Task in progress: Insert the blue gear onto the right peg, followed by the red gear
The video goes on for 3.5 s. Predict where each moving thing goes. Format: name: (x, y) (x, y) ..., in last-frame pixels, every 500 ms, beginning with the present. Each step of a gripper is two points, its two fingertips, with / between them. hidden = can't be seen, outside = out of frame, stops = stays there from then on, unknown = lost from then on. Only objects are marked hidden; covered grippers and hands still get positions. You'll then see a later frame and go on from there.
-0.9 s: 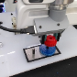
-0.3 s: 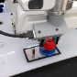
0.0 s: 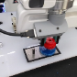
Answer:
red gear: (50, 44) (51, 41) (50, 44) (49, 44) (49, 43) (49, 44) (49, 45) (48, 46)
robot gripper: (45, 43)/(55, 41) (46, 41)/(56, 39) (45, 43)/(55, 42) (44, 43)/(55, 41) (44, 43)/(54, 41) (43, 43)/(55, 41) (42, 45)/(56, 43) (41, 47)/(57, 44)

